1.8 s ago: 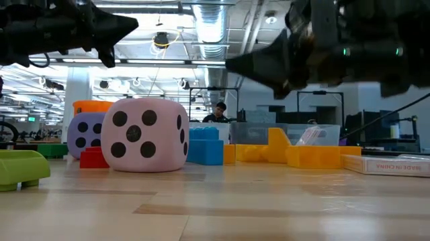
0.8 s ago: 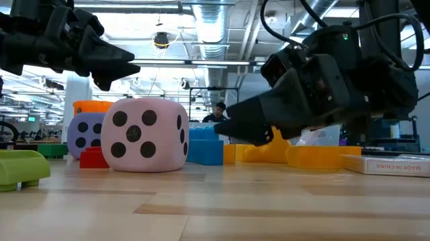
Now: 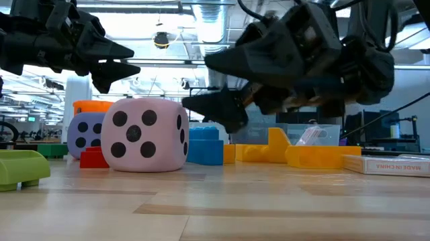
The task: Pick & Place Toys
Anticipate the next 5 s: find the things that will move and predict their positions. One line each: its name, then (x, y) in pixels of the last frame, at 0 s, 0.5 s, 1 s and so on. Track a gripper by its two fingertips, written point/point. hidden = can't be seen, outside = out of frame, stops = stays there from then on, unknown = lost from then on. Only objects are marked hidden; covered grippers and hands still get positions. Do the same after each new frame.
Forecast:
pink foam die: (144, 135) (148, 134) (151, 134) (156, 135) stops
robot's left gripper: (140, 69)/(133, 55) (140, 69)/(133, 55) (139, 70)/(133, 56) (139, 70)/(133, 57) (139, 70)/(134, 56) (139, 70)/(134, 57) (137, 72)/(131, 58) (116, 94)/(106, 77) (113, 78)/(104, 66) (113, 76)/(108, 73) (119, 108)/(119, 108)
robot's right gripper: (204, 57)/(182, 99) (156, 42)/(147, 84) (151, 79)/(159, 102) (152, 83)/(162, 99) (164, 80)/(179, 89) (168, 106)/(187, 112) (170, 111)/(187, 116) (170, 111)/(187, 116) (168, 108)/(186, 114) stops

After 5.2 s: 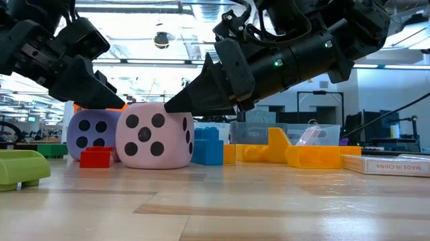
pink foam die: (155, 136) (155, 136) (155, 136) (155, 136) (169, 137) (171, 137) (169, 131) (164, 89) (197, 63) (211, 71) (211, 106)
purple foam die: (95, 136) (95, 136) (98, 135) (99, 135) (116, 137) (119, 137) stops
robot's left gripper: (121, 107)/(121, 107) (120, 110)/(120, 110) (124, 112)/(124, 112) (125, 117)/(125, 117) (140, 120)/(140, 120) (139, 84)/(139, 84) (137, 81)/(137, 81) (147, 52)/(147, 52) outside (137, 12)/(137, 12) (137, 12)/(137, 12)
robot's right gripper: (168, 108)/(186, 115) (169, 111)/(188, 119) (169, 111)/(188, 119) (169, 111)/(188, 119) (169, 111)/(188, 119) (173, 121)/(192, 126) (176, 126)/(193, 129) (165, 69)/(181, 85) (196, 44)/(215, 51) (207, 64)/(223, 76) (208, 73)/(225, 82)

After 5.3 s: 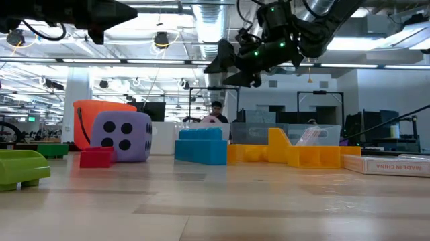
purple foam die: (121, 137) (121, 137) (121, 137) (131, 136) (146, 136) (161, 136) (161, 136) (154, 135) (148, 135) stops
long red building block: (97, 157) (97, 157) (97, 157) (95, 158) (93, 159) (90, 160) (90, 160) (83, 160) (75, 160) stops
robot's left gripper: (137, 12)/(137, 12) (129, 71)/(129, 71) (119, 129)/(119, 129) (135, 139)/(135, 139) (144, 140)/(144, 140) (158, 125)/(158, 125) (168, 113)/(168, 113) (175, 140)/(175, 140) (187, 103)/(187, 103) (157, 86)/(157, 86) (143, 85)/(143, 85)
robot's right gripper: (202, 72)/(218, 83) (185, 38)/(196, 66) (200, 54)/(217, 78) (209, 71)/(225, 90) (218, 81)/(229, 97) (223, 90)/(232, 105) (221, 84)/(230, 101) (221, 84)/(230, 101) (236, 72)/(225, 97) (224, 130)/(227, 136) (186, 165)/(196, 157)

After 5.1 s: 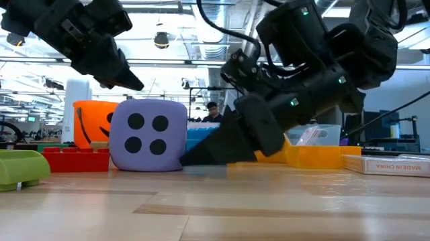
purple foam die: (148, 135) (137, 134) (119, 133) (119, 133) (119, 133) (120, 133) (120, 133) (119, 133) (118, 133) (121, 133) (127, 130)
long red building block: (75, 160) (64, 160) (47, 161) stops
robot's left gripper: (141, 88)/(141, 88) (137, 92)/(137, 92) (125, 106)/(125, 106) (131, 128)/(131, 128) (145, 133)/(145, 133) (151, 122)/(151, 122) (157, 114)/(157, 114) (170, 107)/(170, 107) (70, 118)/(70, 118) (88, 126)/(88, 126) (93, 119)/(93, 119)
robot's right gripper: (182, 159)/(193, 152) (164, 132)/(176, 134) (158, 131)/(165, 136) (158, 130)/(165, 136) (158, 130)/(165, 136) (157, 128)/(164, 135) (154, 117)/(160, 128) (151, 117)/(158, 128) (150, 115)/(158, 127) stops

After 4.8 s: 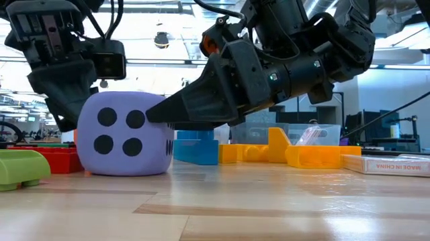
purple foam die: (126, 133) (129, 130) (131, 130) (143, 106) (170, 53) (205, 86) (209, 92) (205, 95) (211, 103) (206, 110) (203, 110)
clear plastic bin: (202, 138) (202, 138) (202, 138) (202, 138) (202, 138) (202, 138) (202, 138) (202, 138) (202, 138) (196, 138) (193, 138)
robot's left gripper: (90, 128)/(90, 128) (93, 116)/(93, 116) (70, 159)/(70, 159) (110, 143)/(110, 143) (94, 120)/(94, 120) (108, 81)/(108, 81) (120, 69)/(120, 69) (126, 60)/(126, 60) stops
robot's right gripper: (149, 113)/(157, 125) (149, 115)/(159, 127) (148, 112)/(159, 127) (144, 84)/(157, 104) (175, 43)/(188, 57) (202, 80)/(216, 85) (207, 85)/(221, 90) (203, 88)/(216, 94) (209, 98)/(222, 103) (206, 113)/(220, 115) (200, 100)/(213, 103)

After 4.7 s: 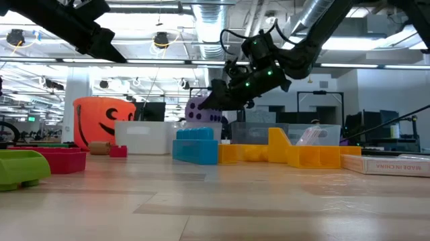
purple foam die: (204, 113) (203, 110) (202, 111) (202, 112) (201, 114) (199, 122) (197, 137) stops
blue building block: (196, 147) (196, 147) (196, 147) (196, 147) (196, 147) (196, 147) (196, 147) (196, 147) (196, 147) (198, 147) (205, 147)
small yellow building block: (226, 154) (226, 154) (226, 154) (226, 154) (226, 154) (226, 154) (226, 154) (226, 154) (226, 154) (230, 150) (251, 153)
robot's left gripper: (126, 60)/(126, 60) (126, 60)/(126, 60) (126, 60)/(126, 60) (126, 60)/(126, 60) (126, 60)/(126, 60) (126, 60)/(126, 60) (129, 61)/(129, 61) (146, 43)/(146, 43) (153, 30)/(153, 30) stops
robot's right gripper: (201, 110)/(215, 113) (201, 104)/(214, 106) (199, 104)/(212, 107) (199, 104)/(212, 107) (200, 109)/(213, 111) (195, 100)/(206, 100) (191, 94)/(203, 97) (204, 104)/(223, 107) (189, 114)/(219, 125) (188, 136)/(217, 144) (195, 143)/(223, 146)

